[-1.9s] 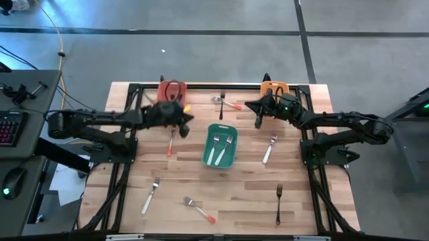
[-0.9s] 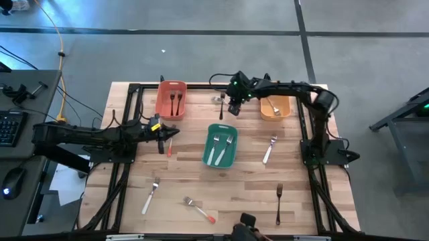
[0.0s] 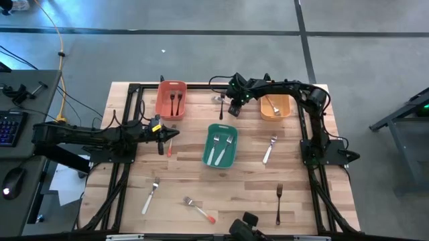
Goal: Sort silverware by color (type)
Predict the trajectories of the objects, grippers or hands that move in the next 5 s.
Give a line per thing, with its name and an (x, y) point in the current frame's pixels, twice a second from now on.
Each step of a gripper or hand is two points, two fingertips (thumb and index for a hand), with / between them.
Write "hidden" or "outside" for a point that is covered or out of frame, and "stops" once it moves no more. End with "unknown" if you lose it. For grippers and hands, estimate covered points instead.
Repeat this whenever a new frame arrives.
orange-handled fork: (227, 103) (228, 98) (244, 96) (272, 96) hidden hidden hidden hidden (269, 100) stops
white-handled fork: (269, 149) (269, 149) (269, 149) (269, 149) (269, 149) (269, 149) (269, 149) (269, 149) (268, 149) (260, 151) (252, 152)
robot's right gripper: (233, 106)/(233, 106) (233, 106)/(233, 106) (244, 93)/(244, 93) (274, 98)/(274, 98) (275, 105)/(275, 105) (274, 103)/(278, 102) (265, 112)/(265, 112) (263, 134)/(264, 134) (270, 144)/(275, 145) (271, 143)/(272, 143) (245, 136)/(245, 136)

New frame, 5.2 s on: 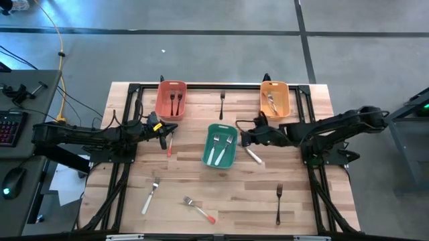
white-handled fork: (249, 152) (249, 153) (251, 153) (239, 148) (228, 142) (224, 147) (220, 152) (219, 152) stops
robot's left gripper: (178, 125)/(178, 125) (178, 125)/(178, 125) (178, 125)/(178, 125) (178, 125)/(178, 125) (178, 126)/(178, 126) (178, 126)/(178, 126) (178, 125)/(178, 125) (177, 119)/(177, 119) (198, 111)/(198, 111) (215, 106)/(216, 107) (222, 113)/(222, 113)
robot's right gripper: (241, 134)/(241, 134) (245, 152)/(249, 150) (252, 151)/(253, 151) (253, 148)/(253, 148) (223, 138)/(224, 138) (219, 140)/(219, 140) (217, 142)/(219, 140) (238, 129)/(239, 129) (250, 116)/(250, 116) stops

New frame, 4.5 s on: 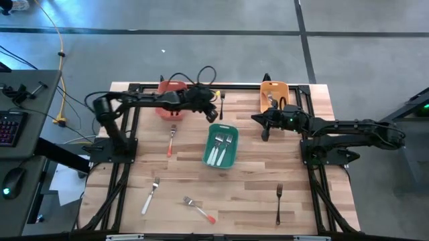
human hand: outside outside outside (192, 237)/(193, 230) (196, 226)/(199, 217) (198, 219)/(203, 209) (196, 218)/(201, 209) (194, 218)/(198, 208) (191, 217)/(195, 207) (190, 217)/(193, 207) (188, 216)/(191, 206)
robot's left gripper: (215, 106)/(216, 107) (222, 113)/(222, 113) (220, 112)/(220, 112) (220, 101)/(220, 101) (225, 97)/(225, 97) (223, 96)/(223, 96) (223, 96)/(223, 96) (221, 94)/(221, 94) (223, 92)/(223, 92) (223, 92)/(223, 92) (212, 91)/(212, 91)

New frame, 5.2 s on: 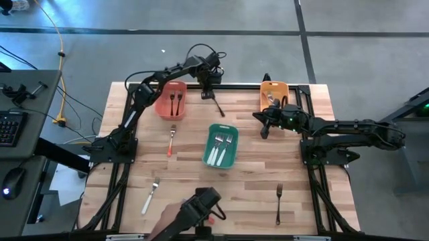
black fork: (217, 103) (217, 104) (217, 104) (217, 100) (213, 96) (201, 93) (190, 91) (180, 97) (177, 100) (176, 101) (176, 103)
human hand: (188, 216)/(190, 206) (189, 218)/(195, 208) (192, 218)/(202, 208) (190, 220)/(200, 208) (181, 225)/(191, 213) (165, 233)/(172, 222) (152, 234)/(156, 220) (144, 234)/(146, 215) (143, 233)/(146, 219) (144, 233)/(149, 223) (144, 236)/(148, 229)
robot's left gripper: (210, 91)/(210, 91) (215, 95)/(215, 96) (217, 98)/(215, 101) (214, 102)/(214, 102) (210, 94)/(210, 94) (194, 93)/(194, 93) (183, 86)/(183, 86) (171, 93)/(170, 93) stops

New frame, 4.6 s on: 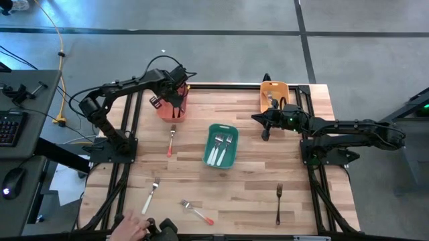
orange-handled fork: (171, 141) (171, 141) (171, 141) (171, 141) (171, 141) (177, 139) (189, 137) (200, 133) (207, 119) (207, 117) (206, 115)
human hand: (144, 233)/(149, 223) (145, 237)/(148, 230) (145, 240)/(147, 234) outside outside outside outside outside outside outside outside
robot's left gripper: (171, 96)/(170, 96) (174, 94)/(172, 95) (180, 102)/(180, 102) (181, 133)/(181, 133) (168, 143)/(173, 145) (171, 138)/(175, 139) (185, 143)/(185, 143) (204, 130)/(204, 130) (210, 120)/(210, 120) (210, 116)/(210, 116) (210, 116)/(210, 116)
robot's right gripper: (251, 117)/(251, 117) (251, 116)/(251, 116) (251, 116)/(251, 116) (251, 118)/(251, 118) (251, 118)/(251, 118) (251, 118)/(251, 118) (249, 118)/(249, 118) (234, 125)/(234, 125) (211, 120)/(211, 113) (208, 113)/(208, 112) (207, 112)/(207, 112)

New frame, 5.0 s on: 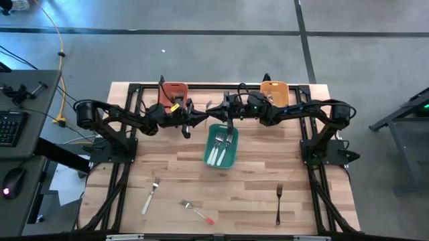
orange-handled fork: (206, 115) hidden hidden (274, 97) (271, 100) stops
white-handled fork: (151, 195) (151, 195) (151, 195) (151, 195) (151, 195) (151, 195) (151, 195) (151, 195) (151, 195) (152, 190) (186, 160)
robot's left gripper: (210, 116)/(210, 116) (211, 118)/(211, 122) (211, 119)/(211, 121) (211, 119)/(211, 121) (211, 120)/(211, 121) (205, 140)/(205, 140) (192, 166)/(192, 166) (162, 184)/(164, 185) (151, 190)/(156, 193) (154, 191)/(154, 191) (189, 158)/(189, 158)
robot's right gripper: (207, 112)/(207, 112) (222, 92)/(222, 92) (270, 87)/(270, 87) (274, 96)/(274, 96) (271, 95)/(273, 94) (255, 101)/(255, 101) (243, 114)/(243, 114) (240, 118)/(240, 118) stops

